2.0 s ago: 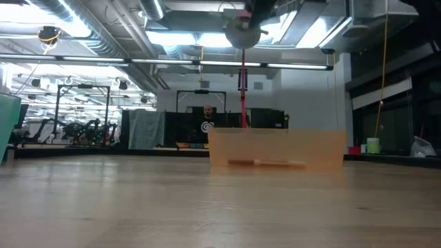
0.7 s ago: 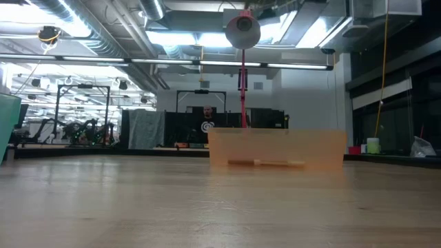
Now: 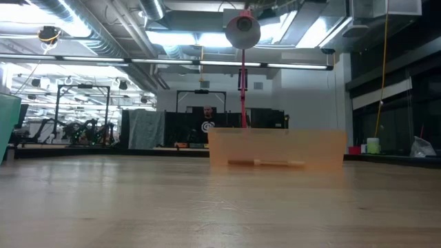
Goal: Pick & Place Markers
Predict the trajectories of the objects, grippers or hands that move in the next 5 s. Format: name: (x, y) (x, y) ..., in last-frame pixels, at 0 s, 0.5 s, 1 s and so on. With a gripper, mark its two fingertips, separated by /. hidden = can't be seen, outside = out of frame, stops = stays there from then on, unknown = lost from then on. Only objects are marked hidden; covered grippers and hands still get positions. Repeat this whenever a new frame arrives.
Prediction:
green and white marker: hidden hidden (281, 40) (285, 86) (282, 114) (275, 128) hidden hidden hidden hidden hidden
robot's right gripper: outside outside (288, 46)/(287, 48) (289, 91)/(288, 92) (289, 123)/(289, 123) (291, 135)/(291, 136) (290, 133)/(289, 135) (268, 82)/(266, 88) outside outside outside

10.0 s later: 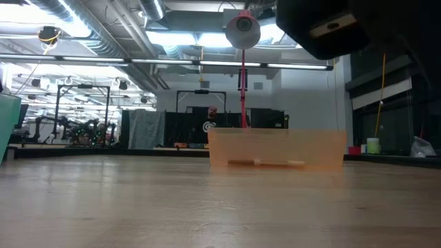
blue Expo marker: hidden hidden hidden hidden hidden hidden hidden hidden (279, 125) (265, 104) (251, 83)
robot's right gripper: outside outside outside outside outside outside (413, 229)/(398, 223) (355, 193)/(347, 190) (311, 140)/(307, 139) (287, 87)/(286, 87) (272, 73)/(271, 72)

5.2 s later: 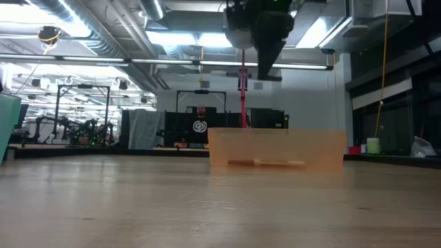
blue Expo marker: (246, 76) (251, 114) hidden hidden hidden hidden hidden hidden hidden hidden hidden
robot's right gripper: (262, 80)/(262, 80) (265, 117)/(265, 116) (276, 140)/(276, 140) (277, 140)/(276, 140) (280, 140)/(276, 140) (270, 119)/(269, 121) (260, 55)/(260, 55) outside outside outside outside

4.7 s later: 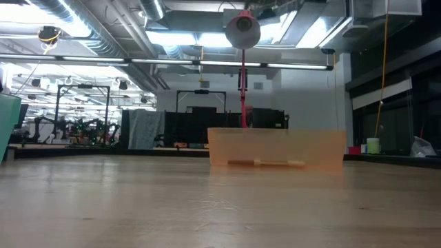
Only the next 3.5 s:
robot's right gripper: outside outside outside (333, 45)/(332, 45) (343, 54)/(342, 55) (344, 68)/(344, 68) (356, 65)/(356, 65) (356, 65)/(356, 65)

